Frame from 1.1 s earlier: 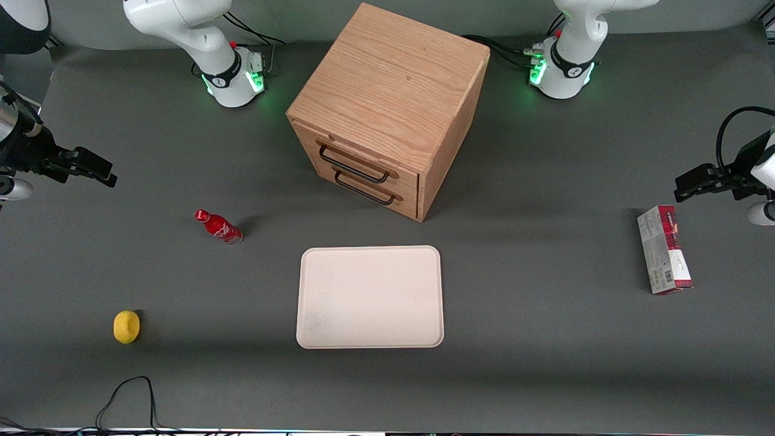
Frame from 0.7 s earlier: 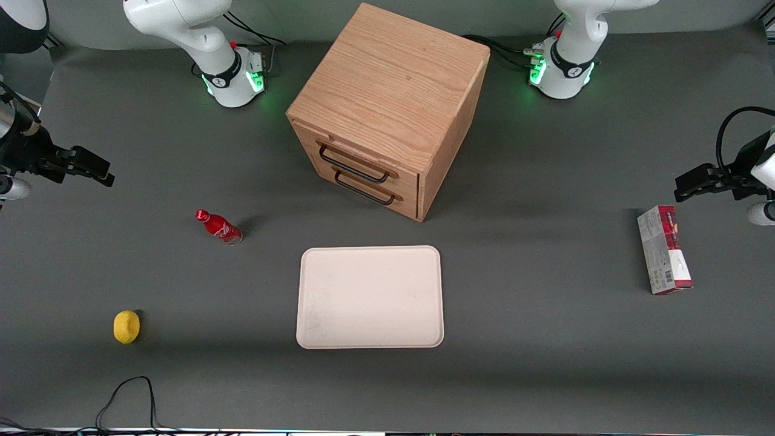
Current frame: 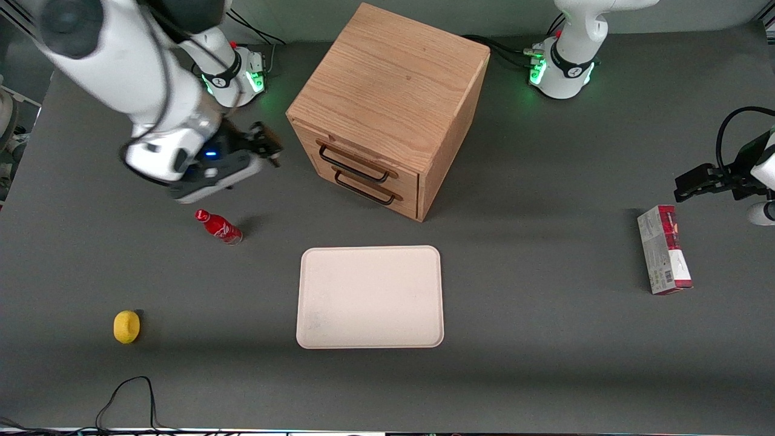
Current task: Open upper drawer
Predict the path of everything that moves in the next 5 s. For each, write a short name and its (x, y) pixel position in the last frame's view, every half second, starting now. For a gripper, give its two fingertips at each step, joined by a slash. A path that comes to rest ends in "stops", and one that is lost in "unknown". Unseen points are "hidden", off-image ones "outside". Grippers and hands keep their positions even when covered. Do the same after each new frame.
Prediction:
upper wooden drawer: (379, 116) (379, 116) (379, 116) (379, 116) (379, 117) (374, 126) (365, 141) (354, 160) (343, 180) (336, 193) (335, 195)
gripper: (231, 184)/(274, 164) (308, 172)/(343, 143) (315, 182)/(344, 152) (323, 192)/(350, 164) (326, 197)/(353, 169) (324, 200)/(350, 172) (306, 220)/(333, 191) (294, 241)/(321, 212) (278, 265)/(307, 236) (269, 275)/(298, 247) (247, 269)/(279, 240)

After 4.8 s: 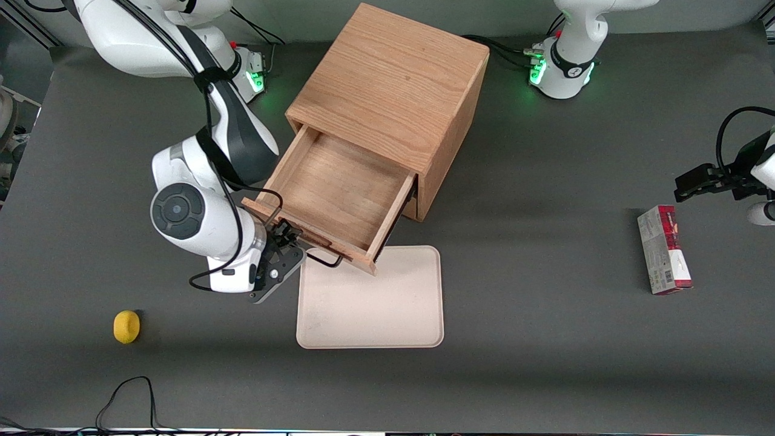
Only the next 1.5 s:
gripper: (265, 273)/(295, 244) (177, 260)/(216, 237) (73, 194)/(115, 194) (58, 157)/(101, 164)

